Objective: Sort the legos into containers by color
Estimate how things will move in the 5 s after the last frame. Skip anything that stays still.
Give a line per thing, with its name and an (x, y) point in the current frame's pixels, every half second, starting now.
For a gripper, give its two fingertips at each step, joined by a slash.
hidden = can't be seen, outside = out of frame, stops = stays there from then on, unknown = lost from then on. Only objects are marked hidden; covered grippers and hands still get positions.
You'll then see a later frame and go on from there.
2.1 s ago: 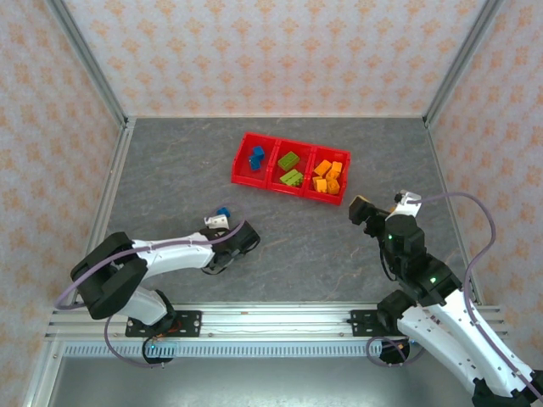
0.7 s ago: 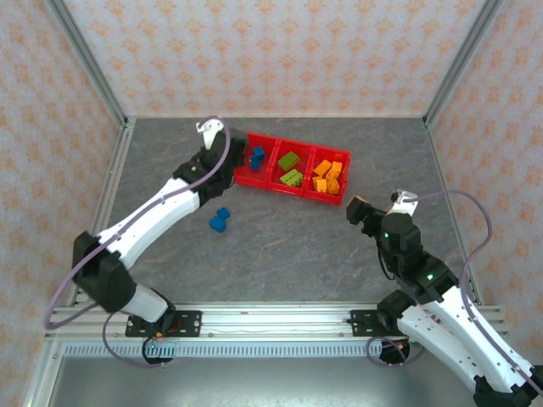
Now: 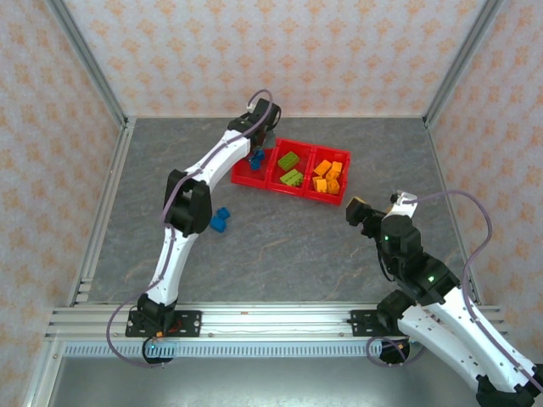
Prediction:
blue lego brick: (255, 163) (255, 163) hidden hidden (249, 174) stops
robot's left gripper: (253, 138)/(264, 138) (254, 143)/(271, 142) (244, 147)/(271, 147) (227, 183)/(256, 186) (206, 212)/(237, 213) (201, 221)/(231, 222) (204, 223)/(226, 224) (212, 222)/(225, 222) (211, 212)/(224, 211) (237, 157)/(250, 155) (245, 153)/(258, 152)

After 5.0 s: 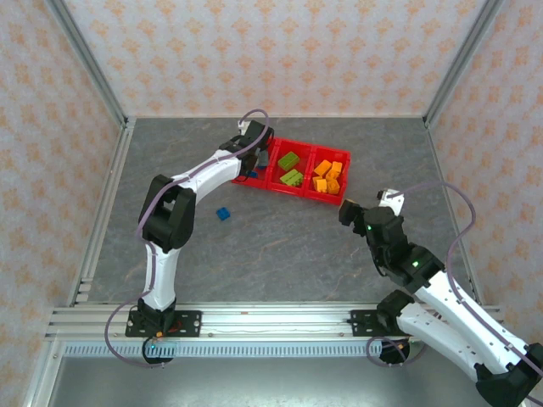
robot's left gripper: (245, 153)/(258, 152) (234, 151)/(262, 150) (218, 161)/(248, 159) (203, 219)/(232, 217) (208, 220)/(233, 217) (209, 217)/(230, 208) (209, 217)/(226, 207) (214, 214)/(227, 209) (217, 215)/(226, 211) (229, 184)/(238, 181) (241, 137)/(250, 133)

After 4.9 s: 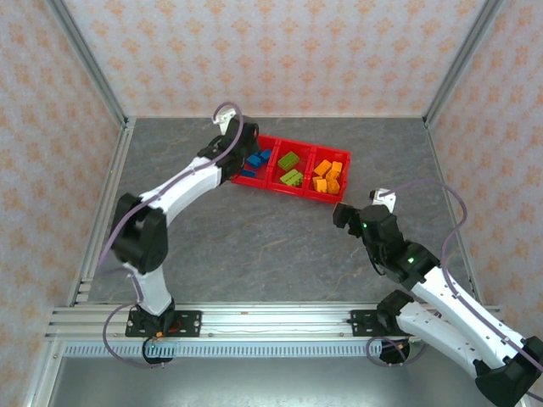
robot's left gripper: (238, 140)/(247, 136) (250, 149)/(262, 145) (240, 155)/(267, 147) (212, 128)/(244, 122) (165, 164)/(199, 163) (154, 182)/(188, 176) (152, 191)/(186, 184) (149, 194)/(180, 187) stops
robot's right gripper: (343, 205)/(374, 212) (344, 205)/(375, 212) (343, 205)/(374, 212) (346, 202)/(378, 210) (367, 152)/(403, 159) (379, 198)/(407, 210) (376, 186)/(404, 197) stops

